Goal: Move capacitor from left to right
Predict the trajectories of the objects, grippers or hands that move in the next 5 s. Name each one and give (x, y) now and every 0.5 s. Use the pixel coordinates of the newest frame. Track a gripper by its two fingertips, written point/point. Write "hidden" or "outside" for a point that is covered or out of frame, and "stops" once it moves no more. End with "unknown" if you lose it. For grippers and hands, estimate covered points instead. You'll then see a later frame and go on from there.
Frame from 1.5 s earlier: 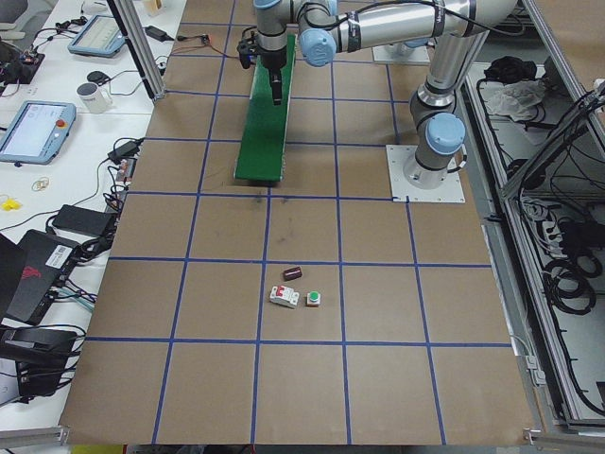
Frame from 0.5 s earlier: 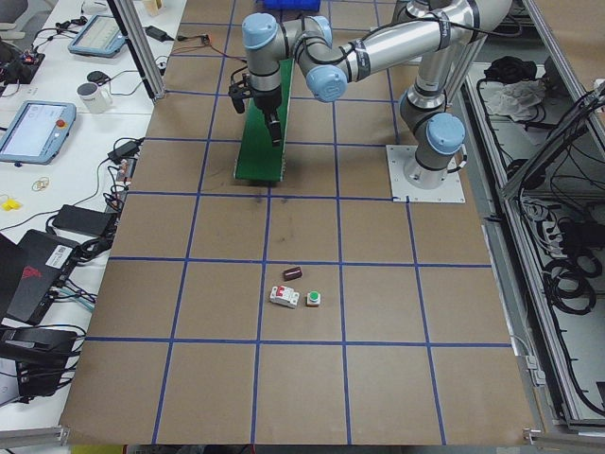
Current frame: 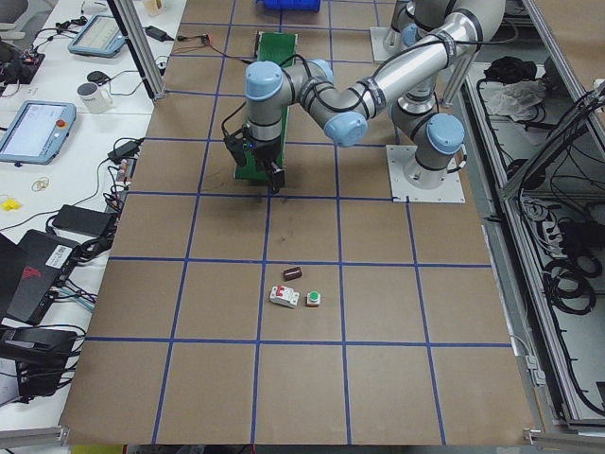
dark brown cylindrical capacitor: (292, 273) (292, 273) (292, 273) (292, 273) (292, 273) (292, 273) (293, 270) (293, 268) (283, 240) (268, 203) (254, 165)
robot's left gripper: (275, 192)/(261, 172) (293, 252)/(275, 231) (292, 275)/(275, 256) (294, 274)/(279, 258) (301, 277)/(286, 262) (304, 280)/(290, 265) (304, 279)/(293, 268) (303, 270)/(297, 263) (281, 234)/(278, 226) (257, 180)/(257, 172) (255, 163)/(256, 155)

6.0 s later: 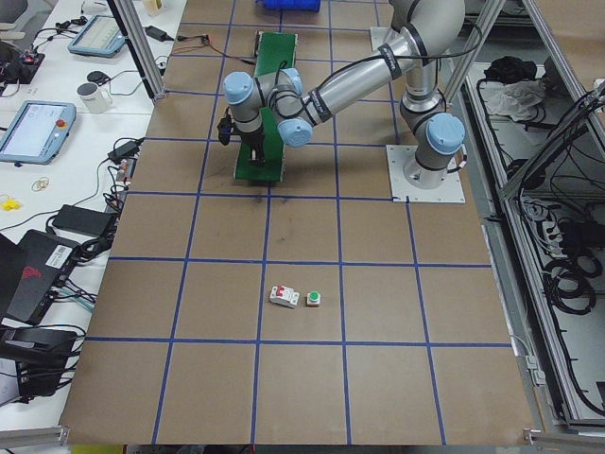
dark brown cylindrical capacitor: (257, 162) (259, 159) (261, 154) (263, 145) (264, 136) (265, 127) (266, 118) (268, 110) (269, 102) (271, 94) (272, 86)
robot's left gripper: (263, 165)/(264, 158) (264, 163)/(265, 155) (260, 148)/(263, 128) (268, 111)/(269, 90) (281, 95)/(281, 75) (280, 98)/(281, 77) (281, 98)/(284, 78) stops
robot's right gripper: outside outside (281, 2)/outside (281, 31)/(285, 17) (277, 45)/(281, 31) (275, 52)/(278, 40) stops

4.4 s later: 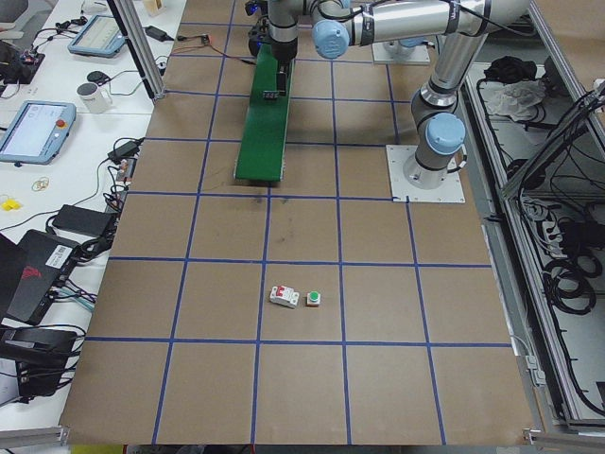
dark brown cylindrical capacitor: (270, 96) (271, 88) (272, 80) (273, 73) (274, 68) hidden hidden hidden hidden hidden hidden
robot's right gripper: (276, 52)/(278, 45) (276, 51)/(278, 44) (276, 52)/(278, 44) (276, 53)/(279, 45) (276, 53)/(279, 46) (276, 53)/(279, 46) (276, 53)/(279, 46) (278, 51)/(279, 45) (271, 34)/(271, 29) outside outside

